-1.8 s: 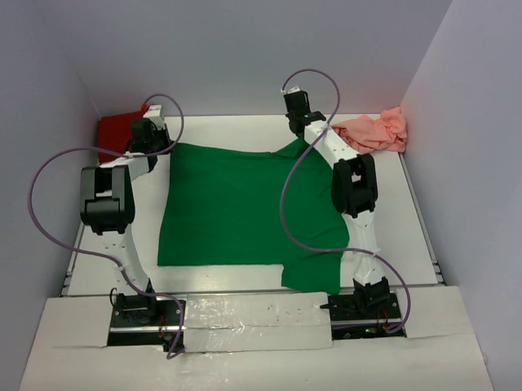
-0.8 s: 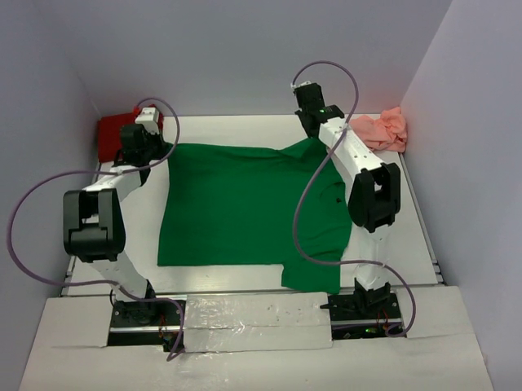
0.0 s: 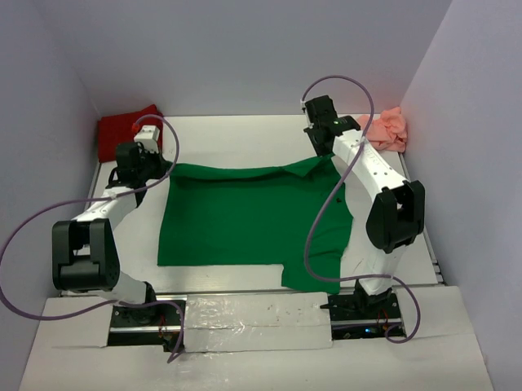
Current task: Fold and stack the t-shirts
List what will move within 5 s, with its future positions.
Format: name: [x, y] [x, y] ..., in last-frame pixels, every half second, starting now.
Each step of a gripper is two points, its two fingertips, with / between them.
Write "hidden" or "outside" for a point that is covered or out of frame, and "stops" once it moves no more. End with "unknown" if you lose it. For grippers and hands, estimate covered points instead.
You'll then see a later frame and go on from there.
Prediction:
robot's left gripper: [168, 163]/[168, 163] [170, 174]/[170, 174] [170, 184]/[170, 184] [168, 196]/[168, 196] [153, 199]/[175, 201] [158, 183]/[176, 184] [166, 196]/[182, 196] [171, 206]/[180, 206] [171, 215]/[174, 215] [166, 229]/[172, 233] [150, 244]/[159, 253]
robot's right gripper: [328, 151]/[328, 151] [326, 160]/[326, 160] [326, 169]/[326, 169] [329, 178]/[329, 178] [320, 187]/[331, 183] [308, 178]/[318, 174] [303, 185]/[312, 181] [301, 187]/[311, 184] [301, 190]/[311, 187] [323, 207]/[332, 200] [326, 211]/[336, 203]

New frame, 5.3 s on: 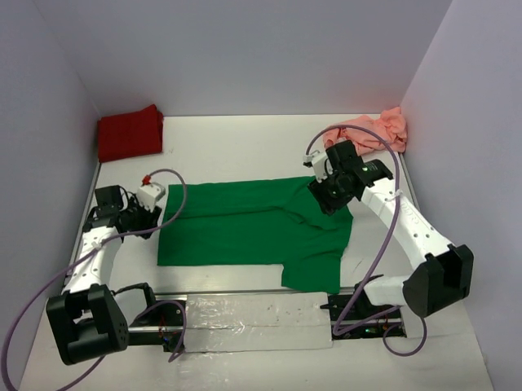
robot's left gripper: [147, 220]/[157, 226] [147, 190]/[158, 193] [148, 189]/[160, 191] [149, 188]/[161, 190] [150, 188]/[162, 190] [151, 191]/[163, 193] [151, 192]/[163, 194] [151, 192]/[162, 194] [152, 192]/[162, 194] [153, 194]/[163, 196] [154, 196]/[164, 198]
robot's right gripper: [323, 211]/[332, 204] [309, 223]/[317, 217] [293, 227]/[298, 221] [303, 221]/[305, 219] [297, 226]/[299, 223] [295, 224]/[298, 220] [296, 221]/[298, 217] [295, 220]/[295, 220] [296, 218]/[296, 218] [286, 205]/[286, 205] [289, 221]/[289, 221]

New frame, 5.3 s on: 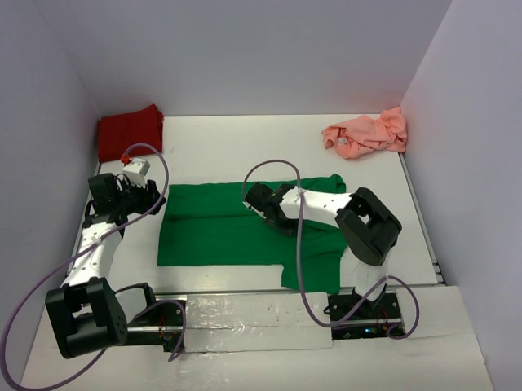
robot's left gripper: [154, 196]/[165, 198] [152, 195]/[167, 199] [152, 195]/[167, 199] [152, 196]/[167, 200] [153, 196]/[167, 200] [154, 196]/[168, 200] [154, 196]/[168, 200] [155, 196]/[169, 200] [156, 197]/[171, 201] [159, 204]/[171, 211] [146, 243]/[157, 252]
robot's right gripper: [293, 231]/[295, 228] [293, 212]/[299, 205] [315, 216]/[321, 211] [320, 227]/[326, 223] [319, 231]/[324, 227] [323, 230]/[324, 229] [326, 228]/[326, 228] [337, 221]/[337, 221] [338, 223]/[343, 219] [304, 213]/[311, 206] [297, 203]/[305, 196]

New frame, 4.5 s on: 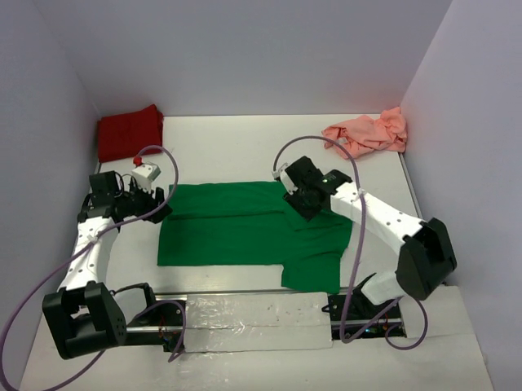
robot's left gripper: [159, 203]/[172, 210] [148, 243]/[158, 252] [145, 251]/[157, 262] [144, 235]/[159, 248] [146, 230]/[161, 243] [140, 204]/[158, 211] [168, 192]/[168, 192] [174, 185]/[174, 185] [185, 194]/[185, 194] [178, 211]/[178, 211] [181, 206]/[181, 206]
robot's right gripper: [306, 215]/[313, 208] [297, 203]/[305, 196] [297, 202]/[305, 195] [301, 201]/[308, 194] [314, 241]/[319, 233] [302, 217]/[302, 217] [296, 200]/[296, 200] [300, 214]/[300, 214] [297, 217]/[297, 217] [297, 216]/[297, 216] [297, 202]/[297, 202]

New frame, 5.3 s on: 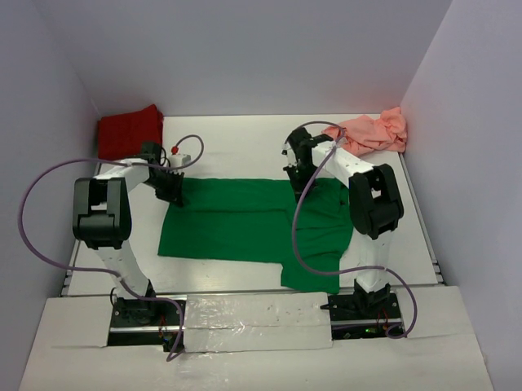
green t-shirt: [264, 225] [263, 220] [260, 216] [253, 213] [248, 211] [249, 208] [250, 205] stops
robot's left gripper: [182, 205]/[182, 205] [184, 192]/[184, 192] [182, 178]/[184, 179] [164, 160]/[186, 165] [154, 142]/[178, 146] [147, 143]/[171, 145] [147, 145]/[171, 147] [145, 149]/[169, 153] [130, 206]/[152, 209] [135, 224]/[154, 226] [137, 213]/[154, 214]
robot's right gripper: [297, 202]/[297, 202] [298, 199]/[298, 199] [300, 196]/[300, 196] [311, 204]/[311, 204] [305, 203]/[305, 203] [313, 181]/[313, 181] [320, 173]/[320, 173] [310, 148]/[310, 148] [305, 194]/[311, 189] stops

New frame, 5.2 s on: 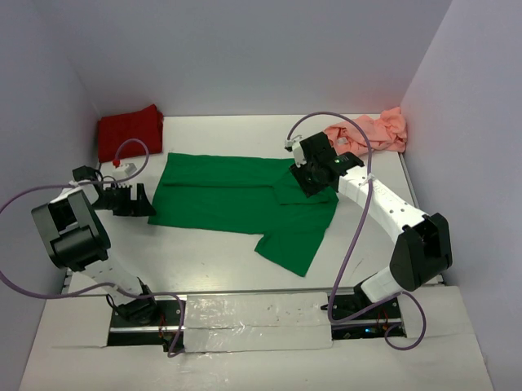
robot's left gripper: [139, 211]/[155, 212] [140, 208]/[155, 207] [148, 217]/[161, 215] [154, 226]/[161, 225] [148, 228]/[159, 226] [137, 216]/[154, 217] [135, 219]/[153, 220] [141, 216]/[157, 217] [145, 214]/[157, 215] stops
robot's right gripper: [305, 191]/[311, 186] [307, 190]/[314, 185] [309, 188]/[316, 184] [311, 186]/[318, 182] [312, 186]/[319, 182] [311, 187]/[318, 182] [311, 188]/[318, 184] [312, 189]/[318, 185] [312, 189]/[319, 185] [315, 186]/[322, 182] [317, 184]/[324, 180]

